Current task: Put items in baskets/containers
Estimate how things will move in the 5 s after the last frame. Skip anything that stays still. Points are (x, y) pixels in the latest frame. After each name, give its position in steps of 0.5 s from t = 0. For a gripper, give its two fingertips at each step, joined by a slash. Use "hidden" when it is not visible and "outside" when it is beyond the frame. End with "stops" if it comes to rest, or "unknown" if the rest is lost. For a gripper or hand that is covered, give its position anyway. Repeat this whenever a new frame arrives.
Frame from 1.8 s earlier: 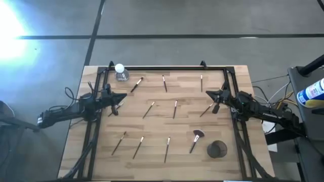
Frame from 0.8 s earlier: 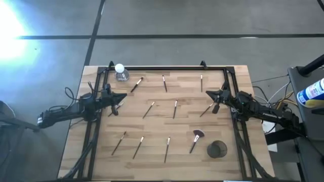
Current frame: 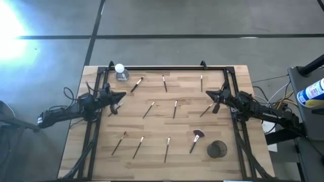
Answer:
slim makeup brush: (201, 83) (201, 83) (201, 83) (201, 83) (201, 83) (201, 83) (201, 83) (201, 84) (203, 92) (205, 102) (208, 112)
robot's right gripper: (205, 92)/(205, 92) (209, 85)/(209, 85) (200, 83)/(201, 83) (199, 80)/(199, 80) (200, 74)/(203, 74) (200, 76)/(203, 76) (200, 78)/(202, 78) (198, 77)/(198, 77) (197, 76)/(197, 76) (202, 85)/(202, 85) (207, 104)/(207, 104)

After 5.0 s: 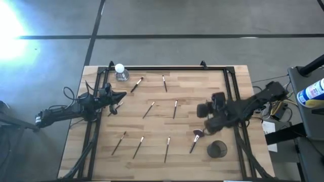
slim makeup brush: (208, 112) hidden hidden hidden hidden hidden hidden (219, 151) stops
robot's left gripper: (128, 95)/(128, 95) (128, 95)/(128, 95) (128, 95)/(128, 95) (128, 95)/(128, 95) (128, 95)/(128, 95) (128, 95)/(128, 95) (128, 95)/(128, 95) (129, 96)/(129, 96) (134, 94)/(134, 94) (141, 89)/(141, 89) (146, 78)/(146, 78)
robot's right gripper: (207, 104)/(207, 104) (204, 123)/(204, 123) (212, 130)/(212, 130) (212, 135)/(212, 135) (213, 137)/(213, 137) (213, 139)/(215, 138) (210, 139)/(211, 138) (183, 132)/(183, 132) (180, 112)/(180, 112) (181, 94)/(181, 94) (180, 83)/(180, 83)

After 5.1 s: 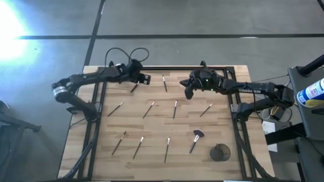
thick makeup brush: (137, 85) (137, 85) (137, 85) (137, 85) (147, 77) (163, 77) (170, 81) (170, 82) (176, 81) (194, 90) (207, 113)
robot's left gripper: (144, 78)/(145, 79) (140, 77)/(144, 78) (140, 78)/(143, 79) (141, 79)/(143, 79) (147, 71)/(147, 71) (168, 65)/(168, 66) (172, 70)/(172, 70) (173, 73)/(173, 74) (171, 72)/(171, 72) (170, 65)/(170, 67) (169, 66)/(169, 67)
robot's right gripper: (180, 82)/(180, 82) (179, 80)/(179, 80) (178, 84)/(178, 84) (178, 83)/(178, 83) (181, 81)/(181, 81) (184, 84)/(184, 84) (186, 84)/(184, 80) (169, 80)/(168, 77) (171, 80)/(171, 79) (192, 85)/(192, 85) (205, 113)/(205, 112)

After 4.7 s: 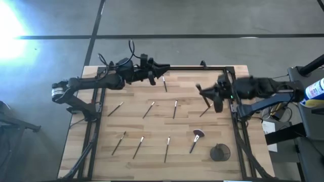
thick makeup brush: (204, 96) (210, 125) (213, 142) (215, 149) (217, 149) (219, 150) stops
robot's left gripper: (169, 65)/(170, 67) (169, 67)/(169, 68) (169, 67)/(169, 68) (168, 67)/(169, 68) (168, 66)/(169, 68) (168, 77)/(168, 78) (165, 84)/(165, 84) (162, 92)/(162, 92) (146, 106)/(146, 106) (126, 126)/(126, 126) (123, 129)/(126, 130)
robot's right gripper: (200, 94)/(200, 94) (207, 123)/(207, 123) (209, 140)/(209, 139) (211, 147)/(212, 145) (214, 152)/(214, 149) (214, 149)/(214, 148) (201, 117)/(201, 117) (193, 100)/(193, 100) (185, 98)/(185, 98) stops

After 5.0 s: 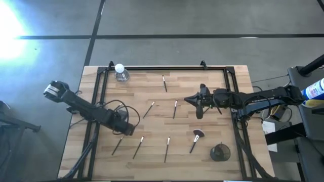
long thin makeup brush: (119, 144) (119, 144) (117, 142) (132, 125) (160, 98) (178, 97) (179, 97) (189, 97) (205, 116) (212, 130) (216, 141)
robot's left gripper: (123, 129)/(126, 130) (124, 132)/(127, 133) (123, 132)/(124, 133) (135, 113)/(135, 113) (160, 87)/(160, 87) (178, 87)/(178, 87) (179, 86)/(179, 86) (178, 84)/(178, 84) stops
robot's right gripper: (184, 99)/(184, 99) (184, 99)/(184, 99) (184, 99)/(184, 99) (184, 99)/(184, 99) (184, 96)/(184, 96) (180, 99)/(181, 97) (175, 92)/(177, 90) (185, 89)/(185, 89) (203, 110)/(203, 110) (216, 130)/(216, 130) (215, 139)/(215, 139)

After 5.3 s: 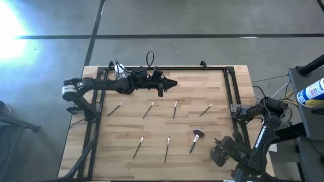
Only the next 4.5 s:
robot's left gripper: (177, 83)/(177, 84) (176, 83)/(177, 84) (169, 91)/(169, 92) (163, 101)/(163, 101) (155, 105)/(155, 105) (151, 108)/(151, 108) (151, 108)/(151, 108) (151, 108)/(151, 108) (153, 108)/(153, 108) (153, 107)/(154, 108)
robot's right gripper: (216, 141)/(216, 141) (217, 143)/(218, 141) (215, 133)/(215, 133) (204, 117)/(204, 117) (196, 126)/(197, 125) (199, 132)/(202, 130) (198, 134)/(200, 131) (197, 132)/(197, 132) (192, 119)/(192, 119) (196, 129)/(197, 128)

